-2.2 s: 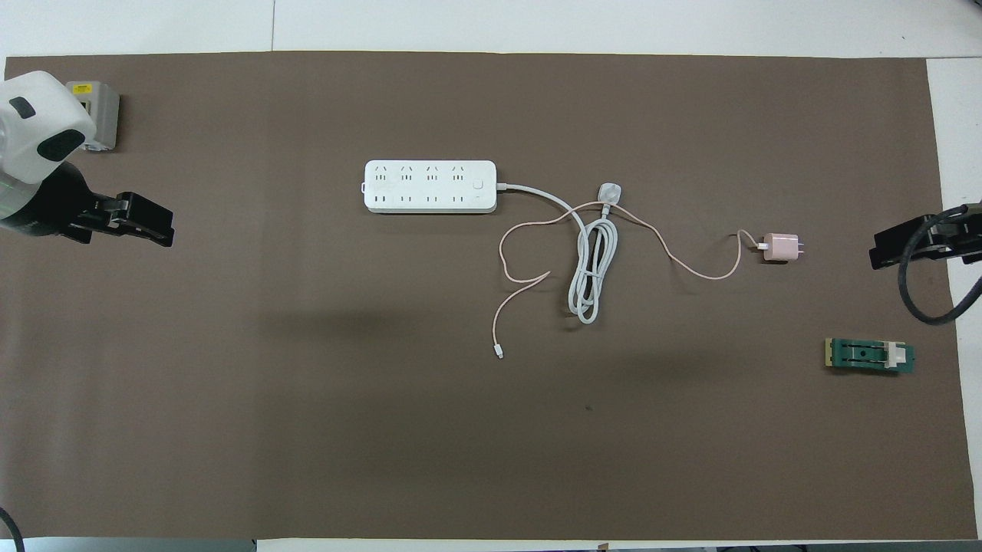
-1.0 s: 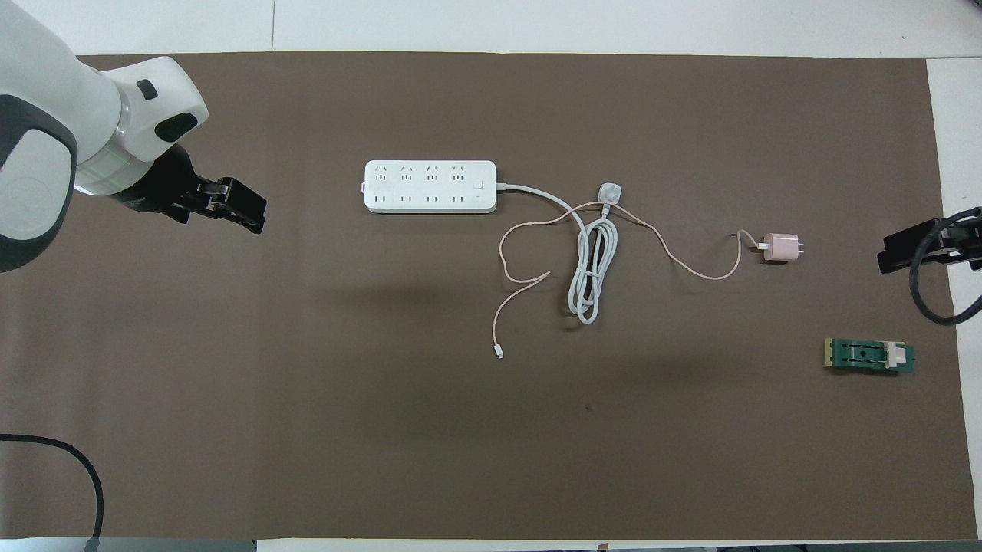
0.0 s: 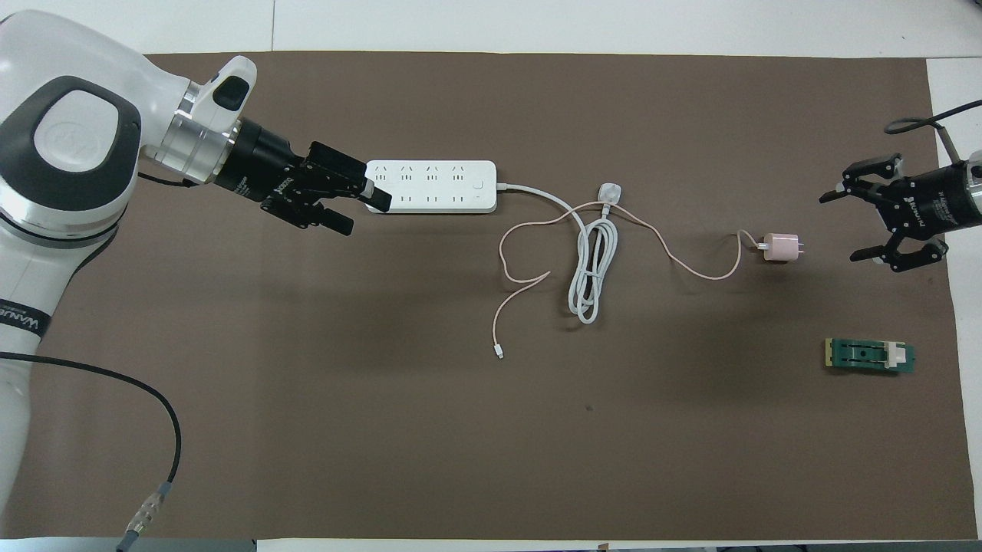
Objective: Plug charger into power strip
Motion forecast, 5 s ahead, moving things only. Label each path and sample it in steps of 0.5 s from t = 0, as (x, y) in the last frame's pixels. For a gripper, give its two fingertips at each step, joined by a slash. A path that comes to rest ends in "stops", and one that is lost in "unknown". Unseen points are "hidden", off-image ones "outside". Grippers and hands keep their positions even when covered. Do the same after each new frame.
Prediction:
pink charger with cable: (781, 247) (781, 247) (781, 247) (782, 251) (783, 262) (769, 257) (739, 229) (661, 197) (567, 186) (502, 189) (464, 192)
robot's left gripper: (382, 205)/(346, 227) (393, 192)/(378, 214) (386, 210)/(386, 225) (408, 196)/(413, 215) (426, 206)/(434, 227) (433, 213)/(440, 233) stops
robot's right gripper: (854, 252)/(824, 199) (823, 259)/(810, 206) (804, 273)/(795, 220) (788, 289)/(780, 237) (782, 281)/(776, 247) (775, 273)/(770, 245) (727, 232)/(720, 202) (667, 211)/(659, 179) (567, 203)/(561, 170) (498, 209)/(492, 175) (461, 211)/(457, 177)

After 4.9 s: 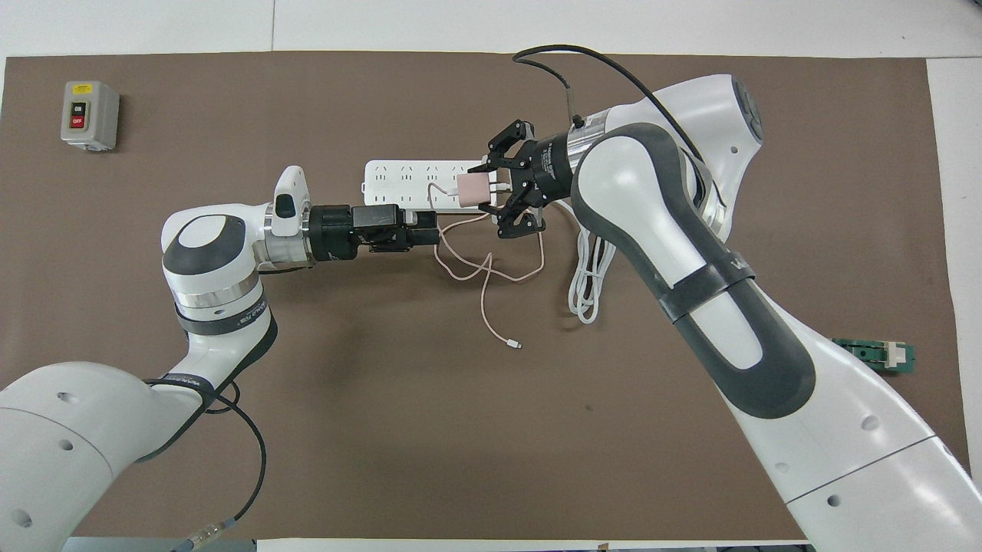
pink charger with cable: (474, 189) (440, 199) stops
robot's left gripper: (433, 217)/(436, 234) (427, 213)/(430, 230) (398, 202)/(404, 219) (321, 202)/(332, 220) (324, 188)/(335, 205) (365, 146)/(373, 164) (426, 149)/(429, 167) (436, 179)/(439, 196) (422, 185)/(427, 201) stops
robot's right gripper: (476, 208)/(472, 175) (445, 220)/(442, 187) stops

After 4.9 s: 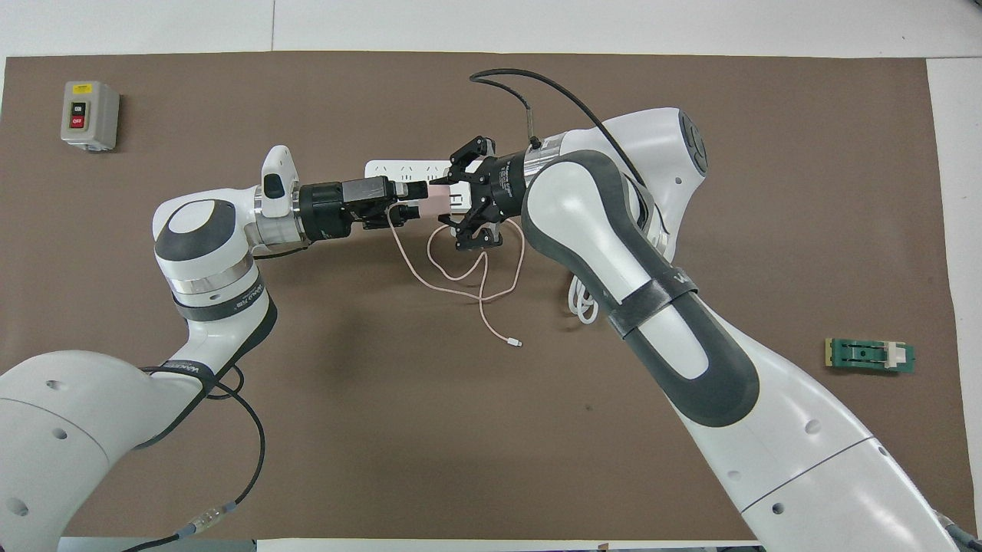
pink charger with cable: (434, 201) (434, 201) (433, 199) (432, 199) (431, 195) (428, 192) (425, 190) (385, 180) (288, 184) (200, 208) (150, 185)
robot's left gripper: (424, 188)/(429, 207) (424, 186)/(430, 208) (435, 192)/(437, 201) (435, 191)/(437, 199) (434, 187)/(436, 195) (431, 185)/(432, 193) (428, 186)/(429, 193) (391, 176)/(388, 183) (297, 177)/(286, 186) (206, 204)/(188, 210) (162, 179)/(141, 184)
robot's right gripper: (438, 220)/(435, 186) (438, 220)/(435, 186) (437, 219)/(434, 185) (437, 221)/(434, 182) (444, 230)/(439, 169) (454, 226)/(449, 165) (506, 221)/(497, 160) (606, 227)/(581, 168) (723, 241)/(678, 191) (813, 243)/(752, 211) (875, 234)/(804, 220)

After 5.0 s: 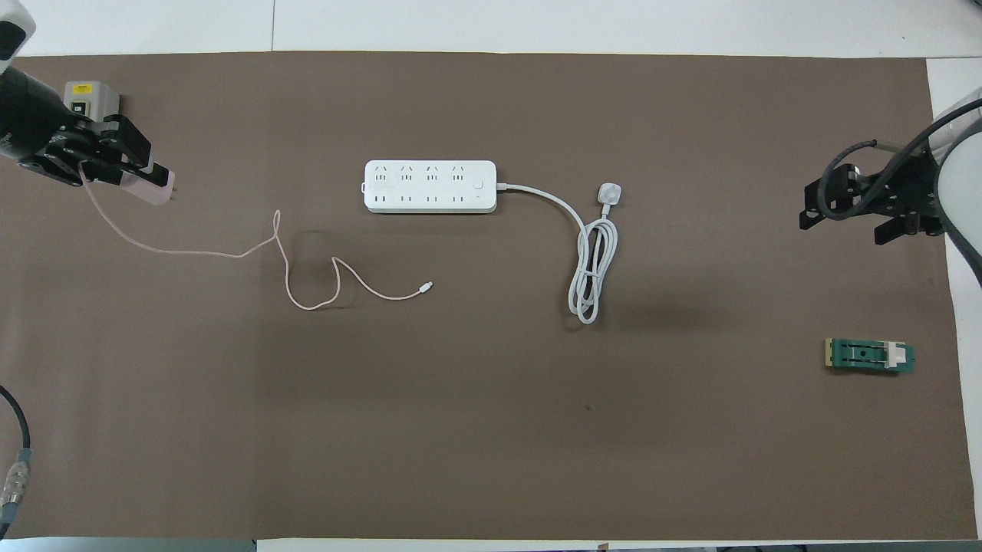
pink charger with cable: (150, 186) (158, 179) (156, 176) (207, 151) (308, 151) (344, 191) (357, 224) (371, 187) (369, 168) (371, 175) (375, 184)
robot's left gripper: (163, 179)/(142, 185) (159, 170)/(137, 183) (163, 165)/(139, 178) (208, 140)/(192, 162) (314, 138)/(310, 161) (343, 176)/(343, 196) (348, 225)/(344, 244) (368, 177)/(367, 196) (359, 159)/(360, 178) (366, 172)/(367, 191) (370, 180)/(370, 199)
robot's right gripper: (875, 234)/(804, 220) (915, 228)/(838, 226) (941, 228)/(860, 232) (954, 229)/(870, 234) outside/(896, 237) outside/(905, 250) outside/(904, 252) outside/(902, 262) stops

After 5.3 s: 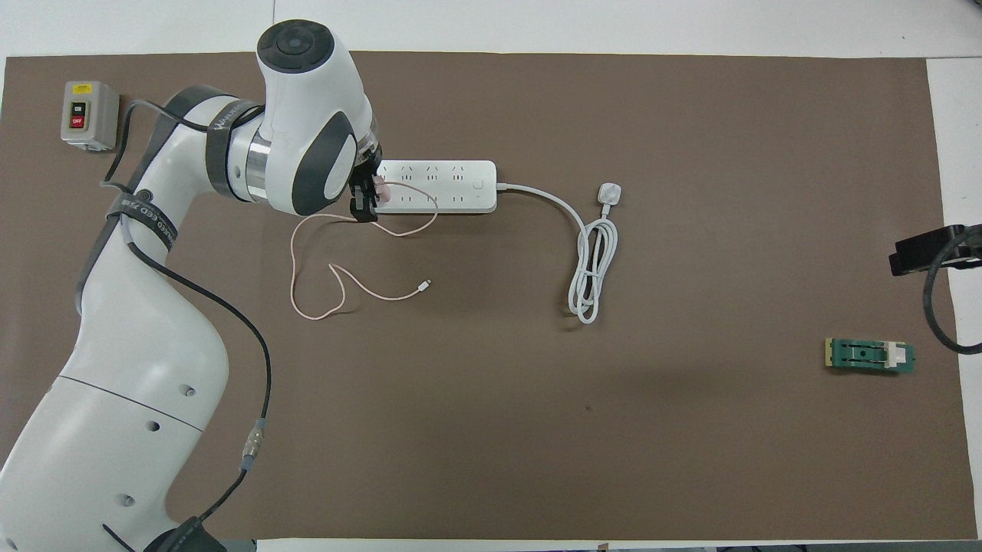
robot's left gripper: (373, 183)/(373, 201) (373, 185)/(374, 203) (374, 185)/(375, 204) (376, 187)/(376, 206) (353, 143)/(358, 195) (263, 118)/(248, 181) (163, 130)/(106, 175) (147, 145)/(74, 157) (153, 211)/(79, 220) (149, 271)/(74, 277) (139, 267)/(62, 273)

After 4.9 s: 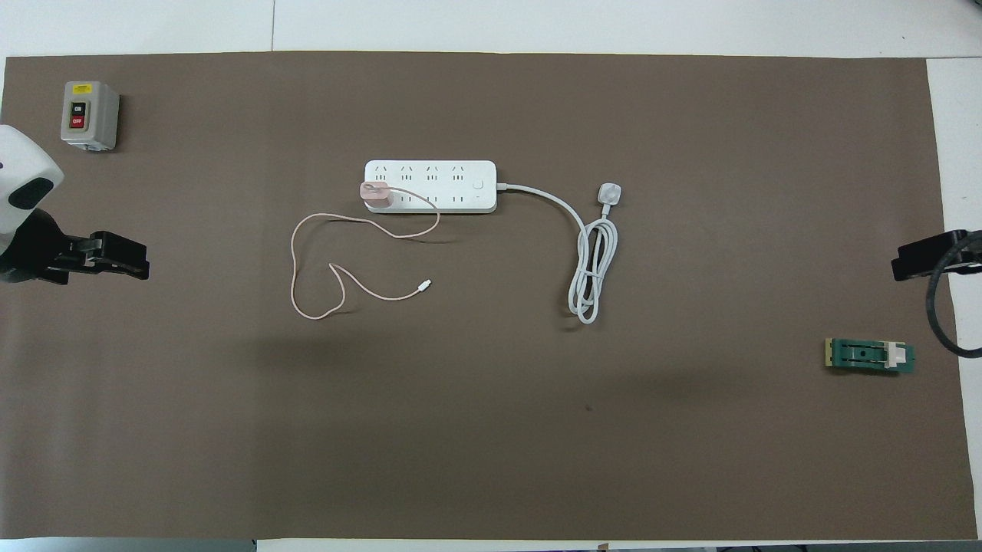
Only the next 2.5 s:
robot's left gripper: (140, 271)/(64, 277) (153, 267)/(76, 270) (162, 261)/(84, 269) (160, 261)/(82, 271) (160, 262)/(81, 273) (160, 270)/(81, 278)

